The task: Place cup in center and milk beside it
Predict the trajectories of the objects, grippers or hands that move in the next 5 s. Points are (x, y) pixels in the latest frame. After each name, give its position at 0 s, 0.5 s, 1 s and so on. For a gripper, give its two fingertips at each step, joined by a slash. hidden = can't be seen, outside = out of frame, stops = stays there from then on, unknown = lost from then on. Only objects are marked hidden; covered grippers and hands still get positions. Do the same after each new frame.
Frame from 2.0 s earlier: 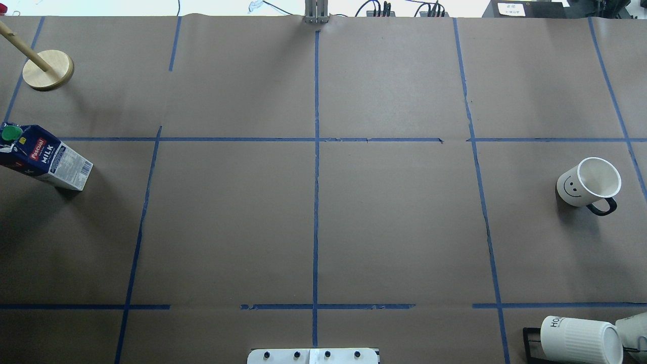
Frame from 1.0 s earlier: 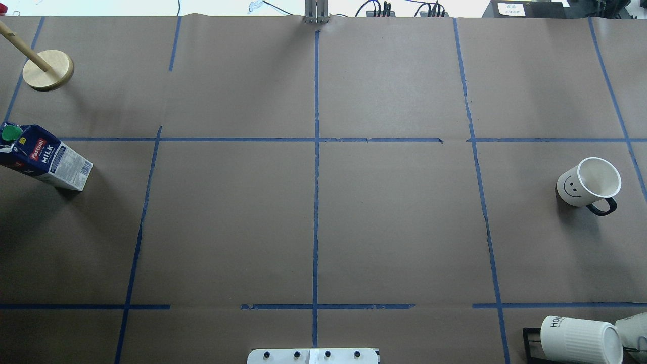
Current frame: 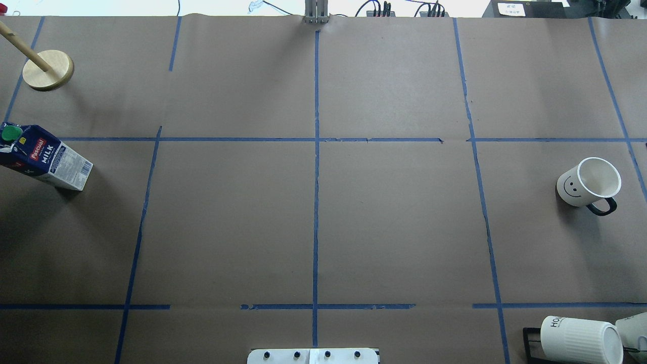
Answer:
white smiley mug with black handle: (588, 184) (588, 184) (588, 184) (573, 177) (552, 169) (507, 158) (380, 141) (334, 140) (312, 146) (310, 155) (310, 159)
robot's right gripper: outside (596, 158)/(633, 160) (591, 167)/(627, 169) (590, 172)/(616, 172) (588, 167)/(590, 167) (493, 153)/(496, 154) (389, 144)/(392, 145) (342, 146)/(344, 147) (327, 155)/(329, 156) (318, 156)/(334, 163) (334, 140)/(371, 158)

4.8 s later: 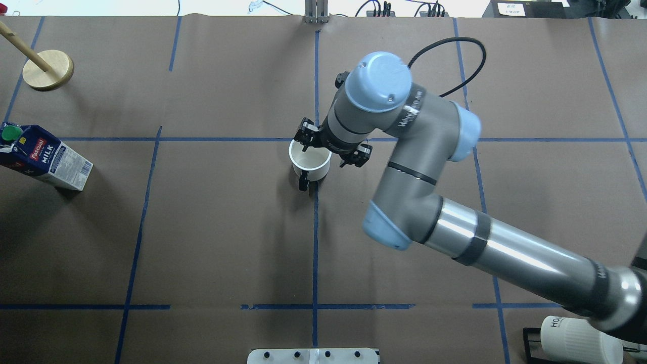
blue and white milk carton: (45, 157) (45, 157) (45, 157) (45, 157) (45, 157) (45, 157) (45, 157) (47, 156) (115, 133) (186, 131) (247, 134)
robot's left gripper: outside outside outside outside/(26, 148) outside/(33, 151) (2, 142)/(42, 147) (8, 143)/(46, 148) (21, 144)/(45, 147) (83, 120)/(101, 118) (189, 121)/(207, 116) (231, 121)/(249, 118)
robot's right gripper: (312, 149)/(343, 162) (400, 126)/(437, 148) (534, 131)/(571, 148) (580, 148)/(617, 160) stops

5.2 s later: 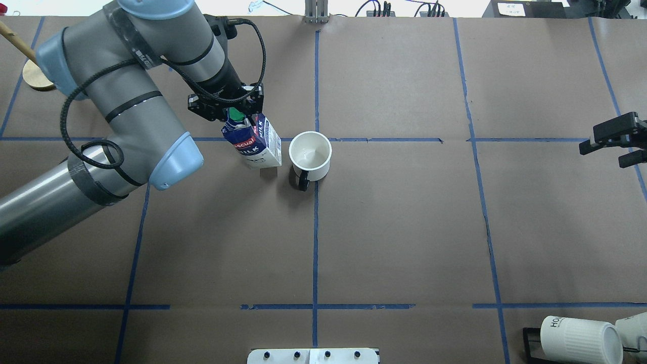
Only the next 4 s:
blue and white milk carton: (253, 139) (261, 141) (269, 138) stops
robot's left gripper: (238, 126)/(256, 123) (248, 128)/(266, 125) (240, 121)/(279, 115) (178, 107)/(226, 101) (46, 117)/(94, 124) outside outside outside outside
robot's right gripper: (582, 150)/(618, 162) (581, 151)/(618, 162) (581, 151)/(617, 163) (581, 151)/(617, 163) (589, 150)/(626, 162) (625, 144)/outside outside outside outside

